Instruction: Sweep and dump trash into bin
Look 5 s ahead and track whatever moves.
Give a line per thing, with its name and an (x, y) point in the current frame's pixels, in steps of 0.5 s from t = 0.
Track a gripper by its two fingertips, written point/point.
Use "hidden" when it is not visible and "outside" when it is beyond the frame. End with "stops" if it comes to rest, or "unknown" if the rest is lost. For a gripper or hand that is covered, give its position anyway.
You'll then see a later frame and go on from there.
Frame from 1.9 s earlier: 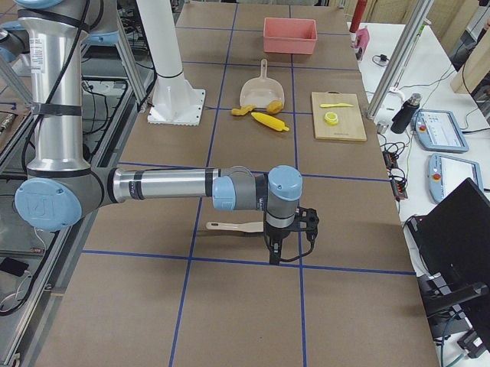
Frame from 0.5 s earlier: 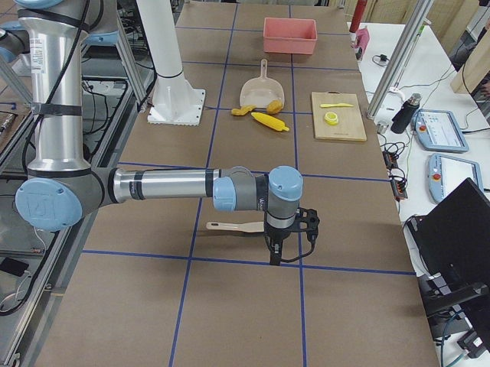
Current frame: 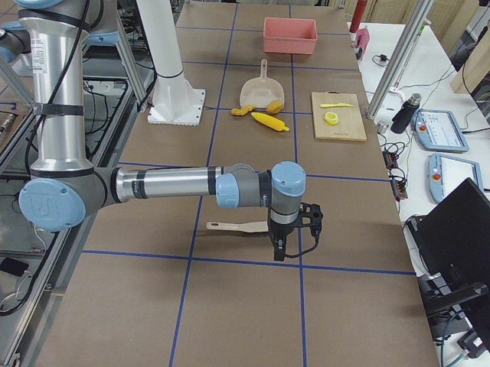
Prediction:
beige hand brush with black bristles: (249, 228) (249, 228) (249, 228) (249, 228) (249, 228) (249, 228) (249, 228) (249, 227) (250, 225) (268, 204) (290, 178)
robot's left gripper: outside outside/(266, 2) (273, 9)/(264, 15) (269, 35)/(256, 38) (267, 48)/(252, 48) (271, 49)/(255, 50) (275, 55)/(260, 55) (274, 58)/(259, 58) (271, 62)/(256, 63) (267, 69)/(252, 69) (267, 71)/(252, 71)
robot's right gripper: (278, 231)/(278, 257) (282, 213)/(281, 239) (258, 202)/(256, 226) (237, 206)/(238, 229) (230, 215)/(231, 236) (228, 219)/(231, 240) (225, 218)/(227, 239) (224, 223)/(226, 238) (225, 227)/(226, 233) (235, 213)/(236, 219) (263, 185)/(264, 191)

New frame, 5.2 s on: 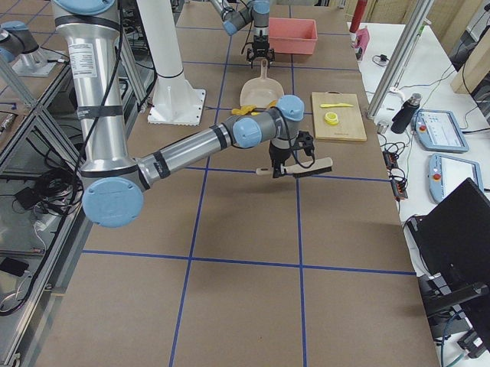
beige hand brush with black bristles: (299, 168) (290, 154) (281, 140) (273, 135) (267, 133) (260, 126) (261, 119) (262, 112) (263, 106) (264, 101) (266, 95)
yellow corn cob: hidden hidden (269, 122) (269, 122) (268, 120) (265, 117) (264, 111) (263, 106) (262, 104) (261, 101) (260, 99)
brown potato: (274, 107) (274, 107) (274, 107) (274, 107) (274, 107) (274, 107) (274, 102) (273, 98) (272, 95) (271, 92) (269, 89)
tan ginger root: (243, 110) (243, 110) (243, 110) (243, 110) (243, 110) (243, 110) (243, 108) (243, 106) (244, 104) (245, 101) (245, 99)
robot's right gripper: (274, 171)/(275, 177) (279, 150)/(281, 154) (263, 139)/(265, 143) (248, 136)/(249, 140) (247, 134)/(247, 137) (238, 126)/(239, 130) (237, 119)/(237, 122) (242, 116)/(242, 120) (243, 106)/(243, 110) (242, 98)/(242, 102) (240, 88)/(239, 92)

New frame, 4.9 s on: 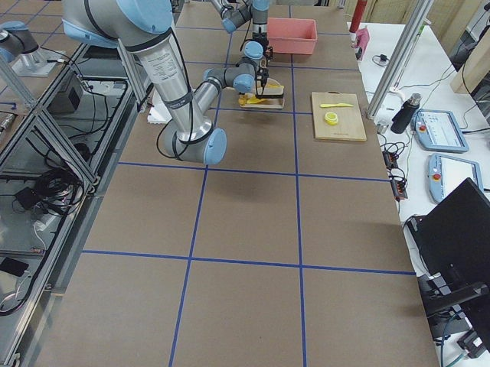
beige hand brush with black bristles: (265, 96) (270, 90) (266, 98) (257, 100) (248, 100) (239, 101) (241, 99) (243, 97) (250, 96) (258, 99) (263, 105)
yellow corn cob: (260, 99) (261, 98) (262, 97) (264, 96) (266, 95) stops
robot's left gripper: (265, 70)/(251, 70) (265, 70)/(251, 70) (265, 70)/(251, 70) (266, 72)/(253, 72) (266, 73)/(254, 74) (264, 74)/(257, 74) stops
robot's right gripper: (240, 90)/(239, 94) (244, 81)/(243, 85) (242, 89)/(240, 93) (220, 92)/(219, 96) (213, 97)/(211, 101) (215, 92)/(214, 96) (217, 91)/(216, 95) (219, 89)/(218, 93) (226, 86)/(225, 90) (233, 86)/(231, 90) (236, 96)/(234, 100)

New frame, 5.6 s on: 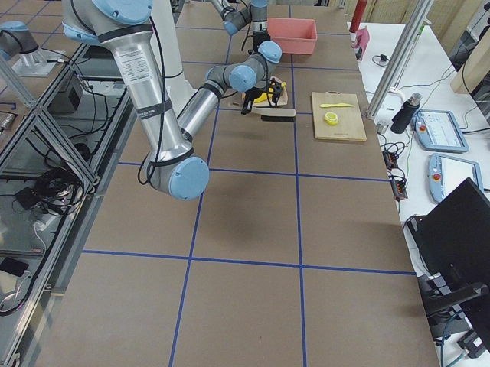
beige hand brush with black bristles: (269, 113) (273, 125) (264, 153) (253, 182) (253, 206) (253, 216) stops
beige dustpan: (265, 87) (280, 74) (286, 57) (292, 39) (292, 31) (291, 17) (288, 8) (287, 4) (289, 2) (289, 3) (288, 8)
yellow corn cob: (269, 92) (286, 76) (291, 58) (295, 41) (296, 32) (295, 19) (291, 9) (292, 8) (295, 9) (291, 24) (287, 36)
brown potato: hidden hidden hidden (289, 37) (288, 30) (287, 17) (284, 7) (284, 5) (286, 5) hidden hidden
tan ginger root: (253, 93) hidden hidden (279, 46) (282, 38) (283, 25) (280, 15) (278, 12) (277, 11) hidden hidden
robot's left gripper: (261, 72)/(260, 72) (269, 60)/(268, 61) (274, 40)/(274, 40) (274, 27)/(274, 28) (272, 20)/(272, 20) (270, 7)/(270, 7) outside outside outside outside outside
robot's right gripper: (244, 110)/(243, 115) (247, 122)/(247, 127) (237, 150)/(237, 155) (226, 178)/(226, 183) (228, 204)/(229, 210) (228, 214)/(228, 221) (232, 215)/(232, 221) (233, 213)/(234, 220) (236, 207)/(238, 223) (251, 206)/(253, 228) (283, 206)/(285, 229)

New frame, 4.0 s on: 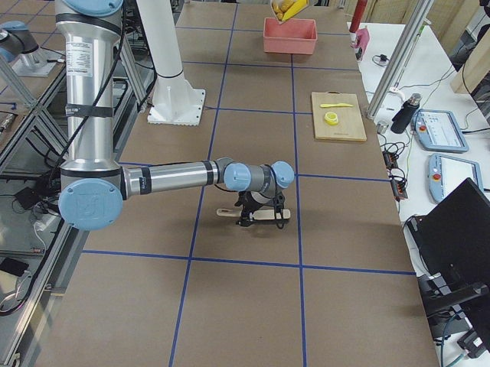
beige dustpan: (289, 2) (289, 3) (288, 6) (276, 34) (264, 57) (253, 77) (252, 84) (254, 87) (255, 90) stops
yellow corn cob: (295, 8) (291, 23) (287, 36) stops
robot's left gripper: outside outside outside (276, 12)/(276, 12) (265, 46)/(264, 46) (257, 59)/(257, 59) (260, 65)/(260, 65) (262, 69)/(261, 69) (264, 69)/(260, 68) (272, 64)/(256, 61) (283, 35)/(270, 38)
robot's right gripper: (236, 207)/(237, 223) (249, 206)/(251, 228) (282, 205)/(284, 229) (287, 218)/(287, 244) (278, 238)/(279, 265) (278, 252)/(279, 279) (284, 246)/(282, 273) (290, 235)/(287, 262) (289, 236)/(285, 263) (290, 228)/(287, 255) (281, 220)/(281, 245)

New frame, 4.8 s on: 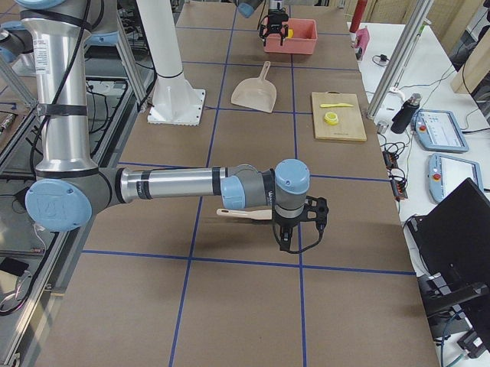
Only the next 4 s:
robot's left gripper: (279, 50)/(264, 51) (283, 10)/(275, 16) outside/(270, 1) stops
robot's right gripper: (287, 221)/(285, 247) (275, 222)/(276, 248) (272, 227)/(274, 253) (271, 230)/(273, 256) stops

